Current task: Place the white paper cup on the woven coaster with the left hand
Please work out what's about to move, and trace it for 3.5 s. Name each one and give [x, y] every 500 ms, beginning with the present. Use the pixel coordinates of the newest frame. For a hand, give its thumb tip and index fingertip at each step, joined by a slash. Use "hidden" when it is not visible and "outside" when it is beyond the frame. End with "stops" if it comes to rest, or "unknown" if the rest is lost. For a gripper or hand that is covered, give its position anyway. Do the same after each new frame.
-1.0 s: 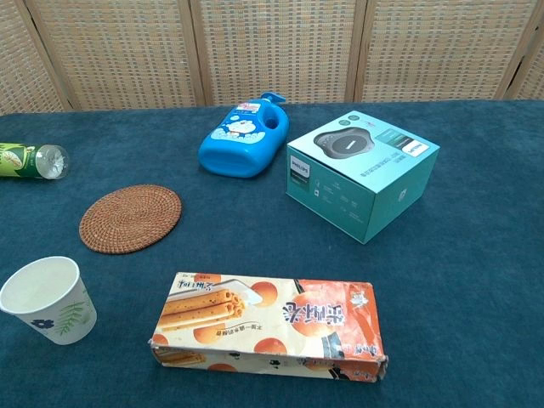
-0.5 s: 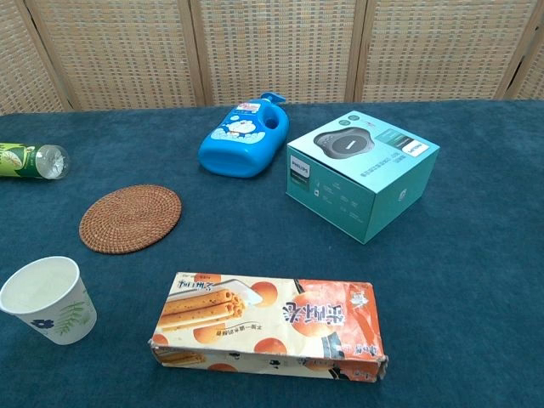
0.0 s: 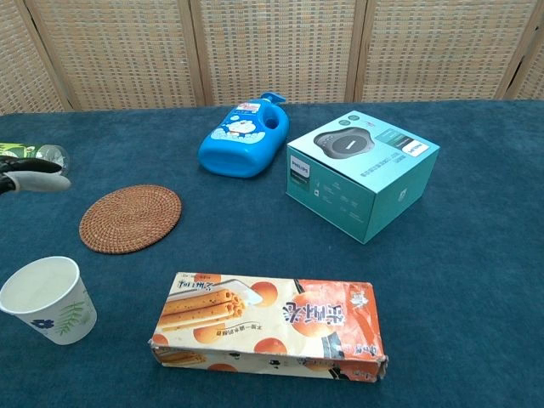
white paper cup with floral print: [49, 300] [49, 300] [45, 303] [48, 239] [73, 179] [104, 179] [112, 187] [116, 190]
left robot hand: [0, 289]/[69, 184] [20, 338]/[118, 232] [42, 336]/[111, 268] [50, 265]/[104, 203] [79, 196]/[116, 145] [111, 193]/[145, 144] [117, 203]/[159, 140] [87, 183]/[131, 105]

